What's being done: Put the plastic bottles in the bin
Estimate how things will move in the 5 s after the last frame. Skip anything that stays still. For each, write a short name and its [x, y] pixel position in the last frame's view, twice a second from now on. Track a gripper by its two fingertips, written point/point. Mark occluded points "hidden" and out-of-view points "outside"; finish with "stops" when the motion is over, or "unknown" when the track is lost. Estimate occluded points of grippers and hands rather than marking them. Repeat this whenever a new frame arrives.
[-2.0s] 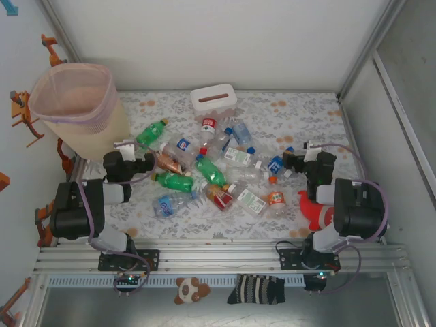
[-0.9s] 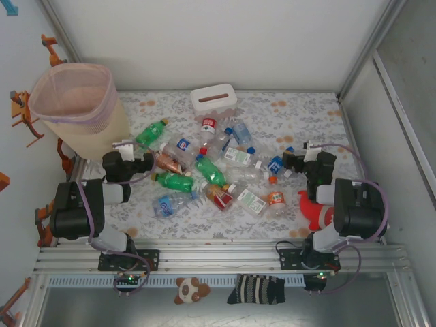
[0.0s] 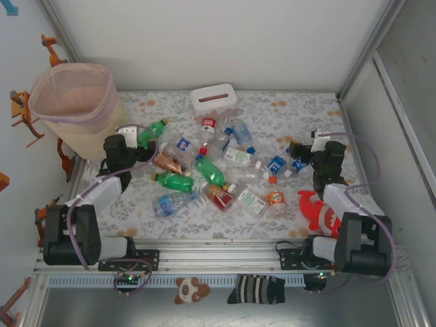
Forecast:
green bottle with yellow cap: [151, 133] [151, 133] [151, 133] [154, 136] [154, 136] [151, 119] [138, 86] [107, 73] [95, 87] hidden hidden
robot's left gripper: [130, 140]/[153, 142] [136, 123]/[156, 125] [143, 126]/[160, 130] [149, 133]/[163, 137] [150, 137]/[163, 141] [146, 119]/[159, 123] [131, 87]/[145, 91] [92, 71]/[108, 74] [85, 90]/[98, 91] [89, 108]/[101, 108] [94, 120]/[105, 119]
robot's right gripper: [295, 141]/[316, 141] [299, 133]/[316, 135] [300, 136]/[316, 139] [300, 136]/[316, 139] [302, 135]/[317, 138] [303, 134]/[319, 137] stops

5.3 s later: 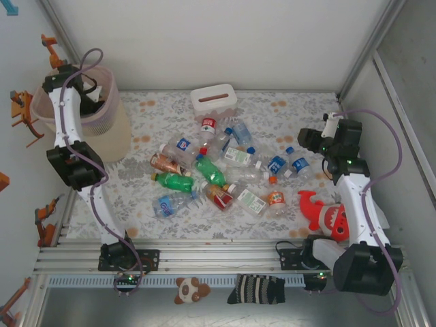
beige bin with pink liner: [83, 113] [89, 114] [94, 115] stops
robot's left gripper: [102, 122]/[113, 120] [110, 122]/[125, 121] [105, 119]/[124, 118] [100, 104]/[120, 103] [124, 115]/[142, 119] [156, 164]/[168, 176] [168, 189]/[175, 207] [168, 192]/[175, 211] [169, 198]/[176, 215] stops

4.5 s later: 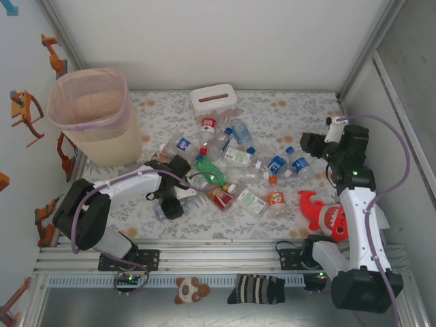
clear water bottle with blue label: [175, 205] [176, 206] [176, 206] [177, 201] [175, 171] [148, 129] [113, 94] [87, 81] [93, 99] hidden hidden
robot's left gripper: [170, 200]/[175, 214] [171, 200]/[176, 215] [171, 203]/[177, 219] [173, 201]/[178, 216] [172, 170]/[179, 185] [145, 121]/[161, 133] [106, 94]/[126, 101] [80, 83]/[98, 83] [91, 107]/[105, 106] [98, 124]/[116, 121] [96, 122]/[117, 118]

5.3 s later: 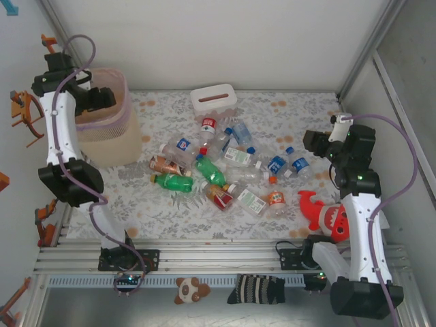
green bottle with yellow cap: [174, 182] [174, 182] [174, 182] [174, 182] [174, 182] [174, 181] [174, 182] [169, 178] [160, 172] [143, 157] [107, 125]
brown coffee bottle: [169, 166] [169, 166] [169, 166] [169, 166] [169, 166] [169, 165] [169, 165] [169, 167] [168, 170] [167, 174] [166, 177]
robot's left gripper: [91, 108]/[112, 103] [96, 101]/[116, 95] [122, 140]/[135, 130] [135, 172]/[143, 159] [148, 184]/[154, 173] [152, 180]/[156, 171] [152, 178]/[155, 172] [153, 178]/[155, 173] [142, 166]/[146, 161] [120, 137]/[126, 135] [82, 95]/[90, 94]

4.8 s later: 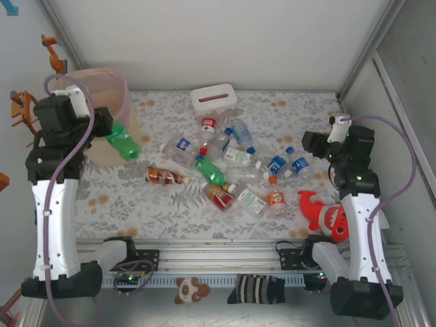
green bottle with yellow cap: [121, 139] [84, 103] [81, 102] [83, 109] [89, 120] hidden hidden hidden hidden hidden hidden
robot's left gripper: [98, 113]/[105, 111] [57, 69]/[67, 68] [54, 60]/[63, 60] [68, 94]/[75, 95] [85, 117]/[93, 118] [83, 119]/[99, 120] [84, 105]/[103, 105] [102, 93]/[121, 94] [122, 108]/[141, 106] [134, 156]/[145, 145] [143, 178]/[152, 159]

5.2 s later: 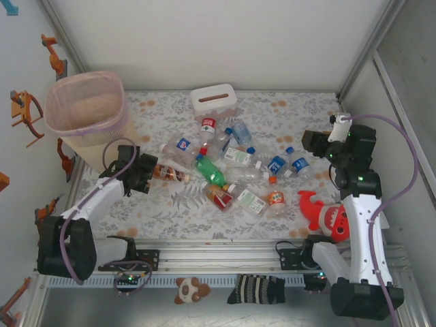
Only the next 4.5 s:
brown coffee bottle: [168, 172] [168, 173] [169, 172] [168, 169] [163, 157] [144, 133] [112, 106] [97, 93] [107, 108] hidden
robot's left gripper: [148, 181]/[155, 162] [152, 178]/[157, 161] [154, 176]/[158, 162] [153, 173]/[157, 162] [146, 154]/[152, 145] [127, 122]/[138, 120] [89, 81]/[105, 82] [77, 73]/[90, 71] [100, 101]/[111, 98] [114, 126]/[123, 124]

